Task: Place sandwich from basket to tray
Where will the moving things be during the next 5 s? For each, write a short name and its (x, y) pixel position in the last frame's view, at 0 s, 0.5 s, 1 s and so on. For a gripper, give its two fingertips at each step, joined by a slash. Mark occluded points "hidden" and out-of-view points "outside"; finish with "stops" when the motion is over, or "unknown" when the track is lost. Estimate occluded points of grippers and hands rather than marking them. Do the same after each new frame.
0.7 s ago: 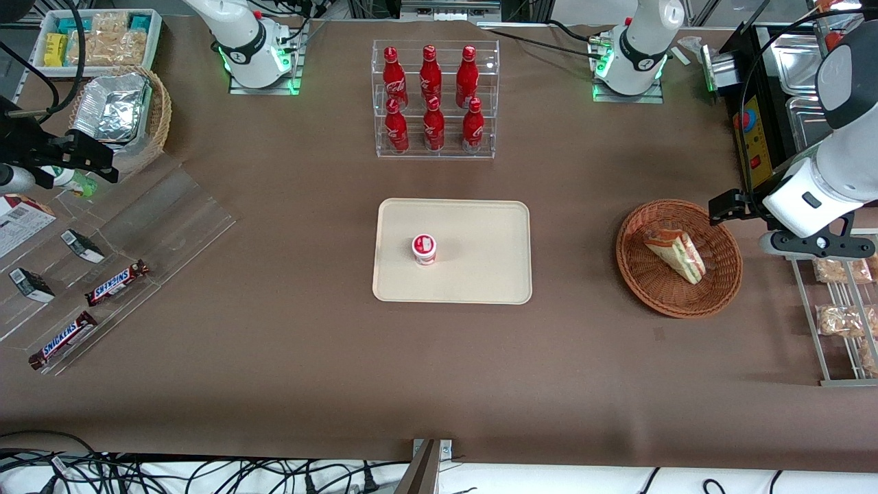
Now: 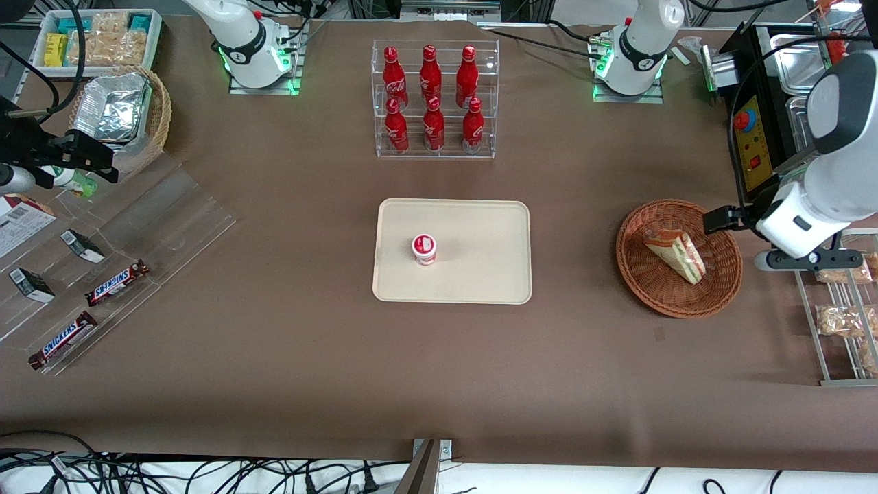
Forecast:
wrapped triangular sandwich: (676, 254) (676, 254) (676, 254) (676, 254) (684, 253) (691, 253) (690, 247) (675, 233) (596, 233) (520, 243) (488, 248)
gripper: (707, 230)/(757, 228) (700, 246)/(743, 233) (677, 259)/(710, 238) (664, 252)/(693, 229) (668, 249)/(686, 234) (672, 245)/(684, 237) (701, 232)/(718, 226) (675, 212)/(694, 212) (596, 208)/(615, 208) (502, 216)/(519, 215) (475, 230)/(490, 229)

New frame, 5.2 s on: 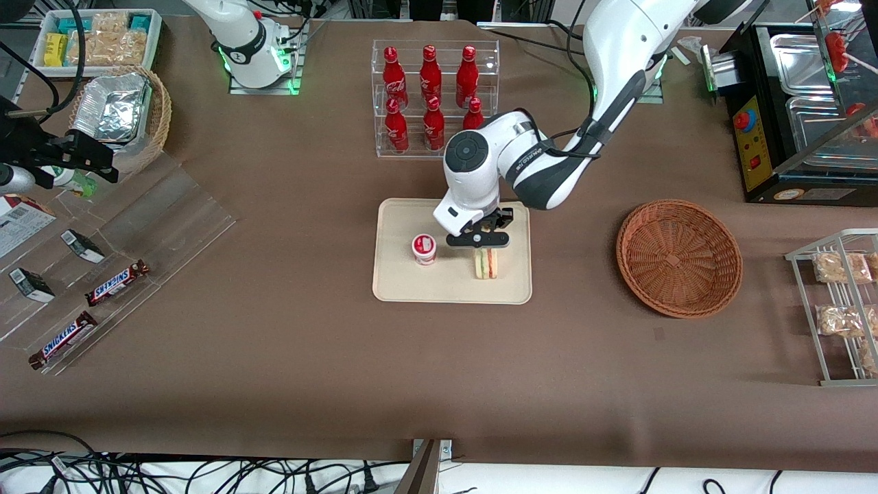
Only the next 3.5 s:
gripper: (476, 231)/(491, 230) (473, 231)/(487, 231) (470, 232)/(499, 231) (501, 243)/(543, 235) (556, 252)/(603, 246) (630, 253)/(680, 257) (674, 253)/(723, 264) (673, 253)/(723, 263)

